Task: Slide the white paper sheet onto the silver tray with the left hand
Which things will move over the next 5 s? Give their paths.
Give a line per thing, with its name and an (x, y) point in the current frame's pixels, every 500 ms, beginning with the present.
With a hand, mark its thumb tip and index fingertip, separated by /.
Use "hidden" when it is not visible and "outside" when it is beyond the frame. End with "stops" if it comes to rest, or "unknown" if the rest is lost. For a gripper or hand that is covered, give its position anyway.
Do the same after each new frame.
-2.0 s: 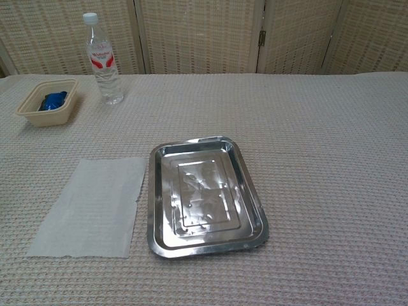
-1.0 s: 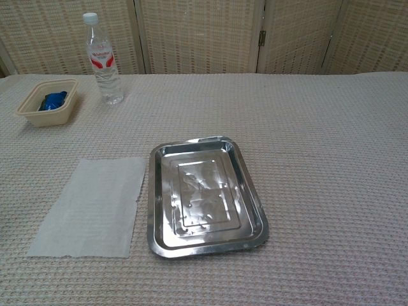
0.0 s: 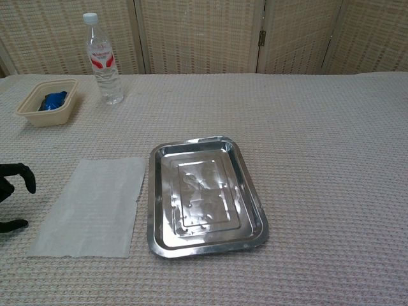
white paper sheet: (94, 206) (95, 206) (103, 207) (104, 205) (96, 196) (92, 157) (151, 178) (179, 179) (182, 171) (194, 187) (198, 206)
left robot hand: (27, 222)/(33, 192) (48, 215)/(54, 193) (66, 215)/(72, 198) (68, 215)/(72, 204) (55, 203)/(61, 190) (46, 160)/(55, 145) (116, 176)/(120, 166) (150, 178)/(151, 170) (150, 182)/(140, 182) (162, 195)/(150, 194) (163, 206)/(189, 160)

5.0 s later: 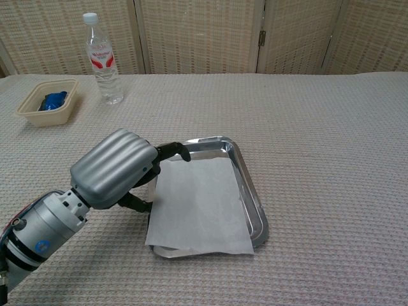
white paper sheet: (198, 206) (193, 203) (182, 198) (175, 203) (177, 203) (177, 203) (177, 203) (178, 204) (184, 204) (190, 197) (200, 194)
left robot hand: (163, 206)/(189, 160) (157, 196)/(190, 143) (149, 182)/(188, 124) (142, 186)/(191, 126) (117, 180)/(171, 117) (120, 197)/(145, 187) (126, 211)/(146, 210) (131, 226)/(152, 223) (143, 235)/(161, 233) (154, 228)/(173, 226) (167, 229)/(186, 226)

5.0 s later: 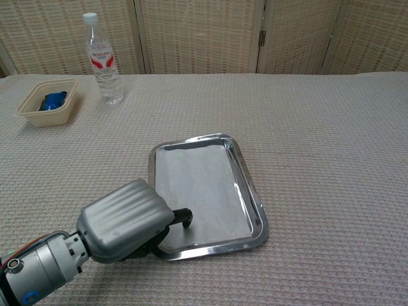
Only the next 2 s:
left robot hand: (167, 229)/(186, 226) (175, 221)/(200, 210) (136, 198)/(172, 166) outside outside

